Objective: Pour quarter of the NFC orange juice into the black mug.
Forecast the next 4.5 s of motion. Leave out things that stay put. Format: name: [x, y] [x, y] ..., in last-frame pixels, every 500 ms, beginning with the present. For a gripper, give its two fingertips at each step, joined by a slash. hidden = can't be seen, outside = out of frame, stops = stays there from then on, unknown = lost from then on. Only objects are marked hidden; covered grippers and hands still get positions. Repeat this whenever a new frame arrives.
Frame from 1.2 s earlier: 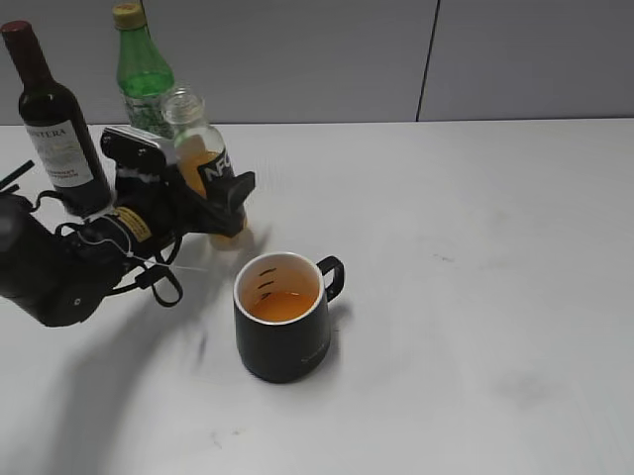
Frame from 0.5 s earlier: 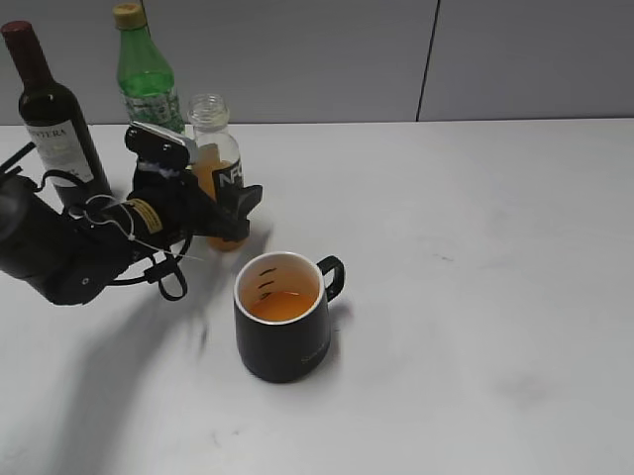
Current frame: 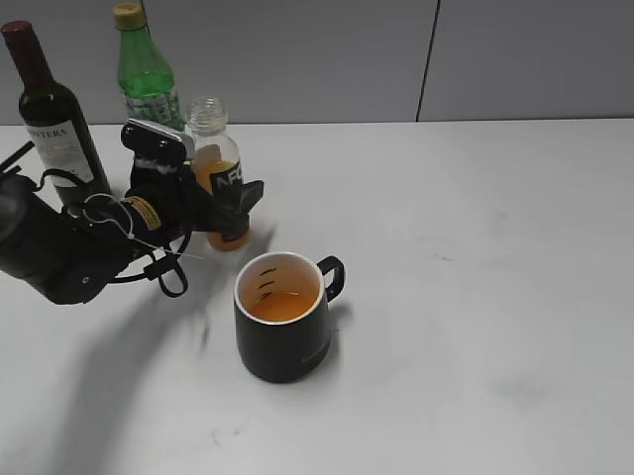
robot's left gripper: [218, 169]/[255, 188] [209, 163]/[253, 184] [176, 189]/[224, 208] [125, 195]/[178, 216] [4, 300]/[61, 326] outside outside stops

